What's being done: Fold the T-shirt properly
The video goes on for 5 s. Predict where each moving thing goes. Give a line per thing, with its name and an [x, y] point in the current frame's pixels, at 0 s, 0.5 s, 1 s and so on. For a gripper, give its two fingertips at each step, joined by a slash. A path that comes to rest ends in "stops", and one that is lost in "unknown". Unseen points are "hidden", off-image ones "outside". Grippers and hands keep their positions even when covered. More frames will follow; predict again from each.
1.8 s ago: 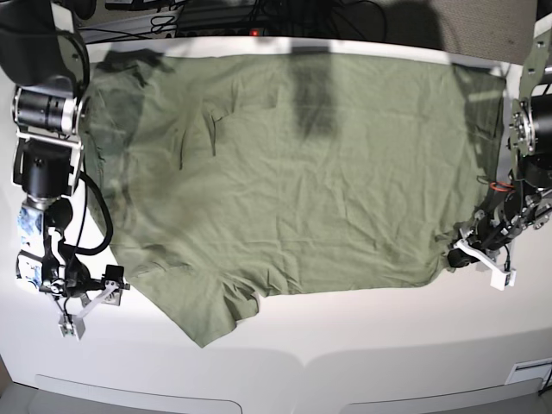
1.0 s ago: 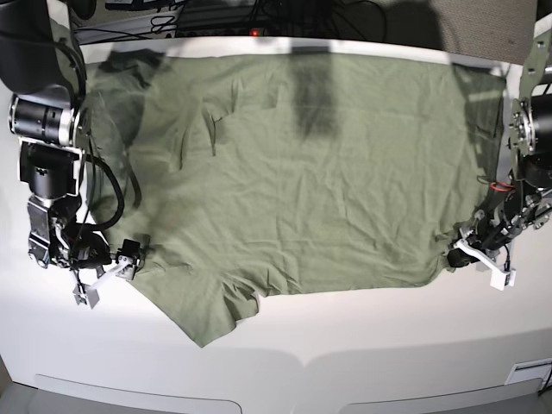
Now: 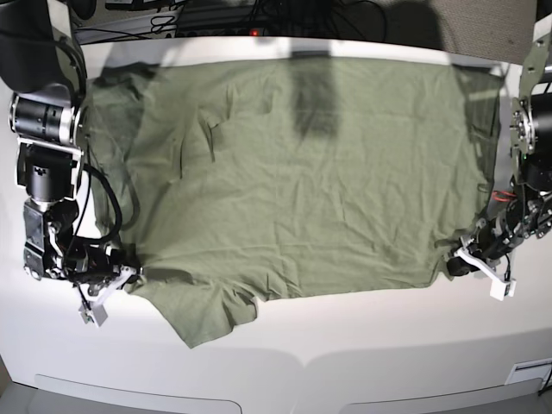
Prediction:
olive green T-shirt: [287, 181] [273, 187] [268, 180] [256, 167] [251, 154] [248, 145] [250, 141] [251, 139] [251, 139] [254, 140] [261, 149]
robot's left gripper: [451, 270]/[450, 270] [440, 276]/[439, 276] [434, 275]/[434, 275] [443, 255]/[442, 255] [469, 217]/[468, 217] [461, 177]/[460, 177] [461, 170]/[461, 170] [472, 162]/[462, 162] [428, 194]/[419, 194] [397, 162]/[386, 161] [395, 161]/[385, 161]
robot's right gripper: [143, 279]/[141, 279] [121, 296]/[119, 296] [121, 260]/[119, 261] [78, 256]/[76, 257] [84, 228]/[82, 229] [82, 216]/[80, 217] [76, 187]/[74, 188] [79, 161]/[55, 176] [122, 235]/[97, 246] [145, 188]/[120, 197] [148, 192]/[124, 198]

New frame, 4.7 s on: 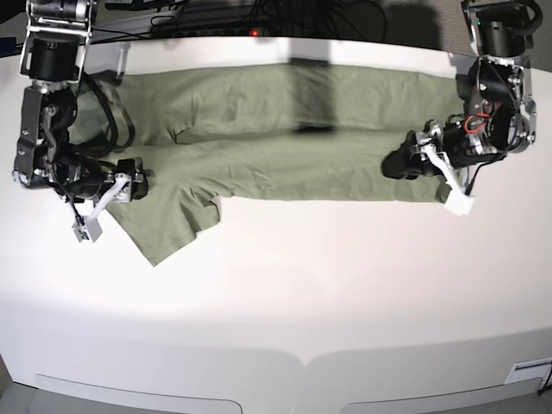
olive green T-shirt: [255, 141] [265, 155] [275, 169] [280, 177] [282, 179] [282, 180] [281, 180] [284, 179] [290, 176] [294, 171] [299, 164]
robot's left gripper: [396, 159]/[385, 157] [397, 174]/[387, 175] [402, 199]/[392, 200] [434, 204]/[424, 206] [433, 202]/[423, 205] [433, 201]/[423, 205] [433, 201]/[423, 205] [433, 201]/[423, 205] [432, 201]/[423, 205] [434, 202]/[423, 205] [451, 203]/[440, 205]
robot's right gripper: [150, 189]/[126, 196] [147, 199]/[122, 204] [160, 230]/[134, 231] [165, 277]/[140, 276] [178, 271]/[153, 274] [189, 253]/[169, 256] [177, 260]/[177, 260] [200, 274]/[199, 274] [191, 201]/[191, 202] [145, 130]/[144, 130] [140, 125]/[140, 126]

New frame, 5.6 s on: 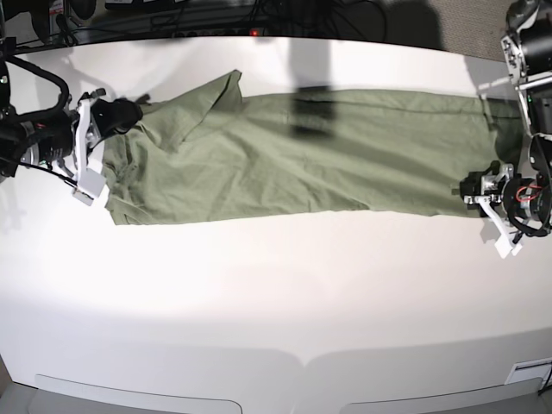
olive green T-shirt: [304, 154] [308, 157] [307, 163] [302, 173] [298, 179] [298, 179] [299, 179] [299, 179] [300, 179] [303, 183] [306, 185]
robot's left gripper: [476, 189]/[464, 189] [486, 192]/[473, 192] [483, 195]/[470, 195] [473, 206]/[459, 206] stops
robot's right gripper: [137, 125]/[137, 126] [145, 127]/[135, 144] [189, 171]/[174, 182] [191, 208]/[174, 214] [226, 200]/[213, 214] [220, 137]/[200, 158] [209, 135]/[187, 156] [215, 129]/[194, 149] [206, 128]/[206, 128] [209, 199]/[208, 200] [175, 235]/[174, 236]

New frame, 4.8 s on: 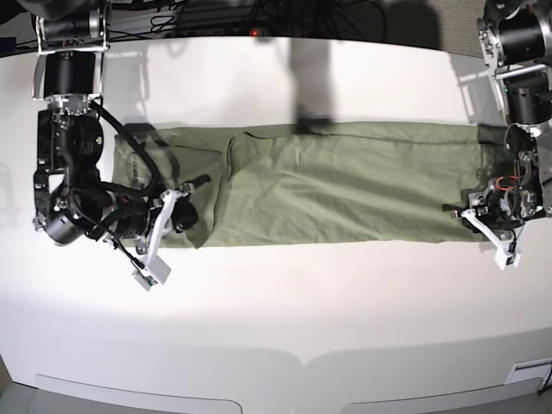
olive green T-shirt: [306, 185] [306, 185] [306, 185] [310, 185] [315, 185] [317, 185] [315, 185] [315, 184] [310, 189] [300, 194] [276, 194]
robot's left gripper: [471, 206]/[457, 206] [471, 206]/[457, 206] [471, 206]/[457, 206] [475, 211]/[446, 211] [526, 239]/[496, 239] [544, 193]/[517, 191] [505, 160]/[489, 169] [497, 163]/[484, 173] [495, 177]/[494, 178] [488, 215]/[487, 216] [409, 235]/[408, 236]
robot's right gripper: [192, 227]/[192, 228] [170, 226]/[160, 231] [209, 217]/[188, 233] [219, 233]/[198, 248] [219, 233]/[198, 248] [220, 231]/[199, 248] [230, 227]/[211, 245] [230, 227]/[212, 245] [231, 228]/[212, 246] [216, 291]/[193, 308] [242, 327]/[215, 342]

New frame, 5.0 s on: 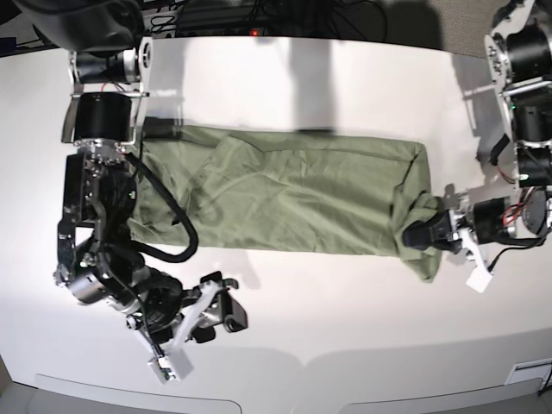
olive green T-shirt: [276, 194] [261, 192] [255, 191] [255, 192] [252, 194] [248, 197] [250, 198] [251, 200] [251, 201] [252, 201] [259, 204]
robot's left gripper: [409, 235]/[408, 236] [331, 196]/[330, 196] [313, 201]/[305, 206] [325, 193]/[312, 194] [330, 202]/[312, 202] [274, 219]/[254, 217] [292, 205]/[271, 200] [321, 208]/[299, 204] stops
robot's right gripper: [242, 327]/[215, 342] [242, 327]/[216, 342] [243, 327]/[216, 341] [243, 327]/[216, 341] [243, 327]/[216, 341] [247, 326]/[220, 341] [246, 323]/[219, 338] [105, 294]/[79, 295] [109, 208]/[74, 209] [136, 193]/[107, 188] [173, 191]/[170, 191]

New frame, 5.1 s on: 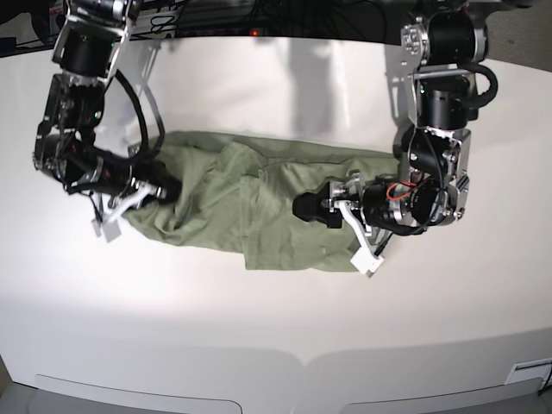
olive green T-shirt: [260, 204] [282, 223] [318, 217] [323, 216] [330, 212] [332, 210] [332, 210] [336, 208] [348, 179] [361, 142] [363, 148]
robot's left gripper: [320, 210]/[299, 206] [328, 245]/[305, 240] [381, 298]/[358, 292] [417, 297]/[394, 294] [417, 298]/[394, 295] [403, 316]/[384, 319] [388, 235]/[366, 224] [355, 176]/[328, 168] [410, 186]/[381, 176] [420, 179]/[391, 170] [441, 227]/[411, 217]
robot's right gripper: [174, 207]/[172, 207] [206, 267]/[204, 267] [309, 264]/[307, 264] [352, 241]/[342, 246] [384, 220]/[374, 228] [341, 329]/[327, 335] [333, 309]/[319, 314] [308, 253]/[296, 259] [330, 185]/[319, 195] [315, 146]/[305, 157] [323, 164]/[312, 176]

